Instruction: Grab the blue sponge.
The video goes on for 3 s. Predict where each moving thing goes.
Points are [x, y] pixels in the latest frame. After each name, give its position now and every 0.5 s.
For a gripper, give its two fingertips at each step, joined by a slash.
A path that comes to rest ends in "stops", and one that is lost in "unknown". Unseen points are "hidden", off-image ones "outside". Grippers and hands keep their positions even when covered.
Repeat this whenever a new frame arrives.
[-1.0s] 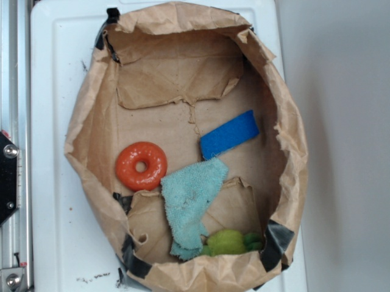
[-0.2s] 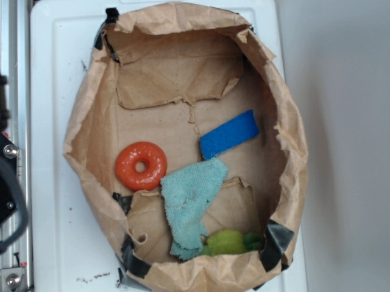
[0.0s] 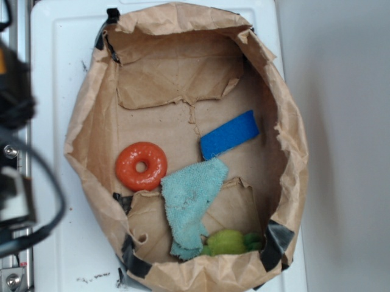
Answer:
black robot gripper: outside [110, 103]/[118, 151] [183, 107]/[188, 154] [224, 102]/[229, 146] [235, 99]/[240, 142] [238, 96]/[243, 139] [240, 95]/[245, 137]

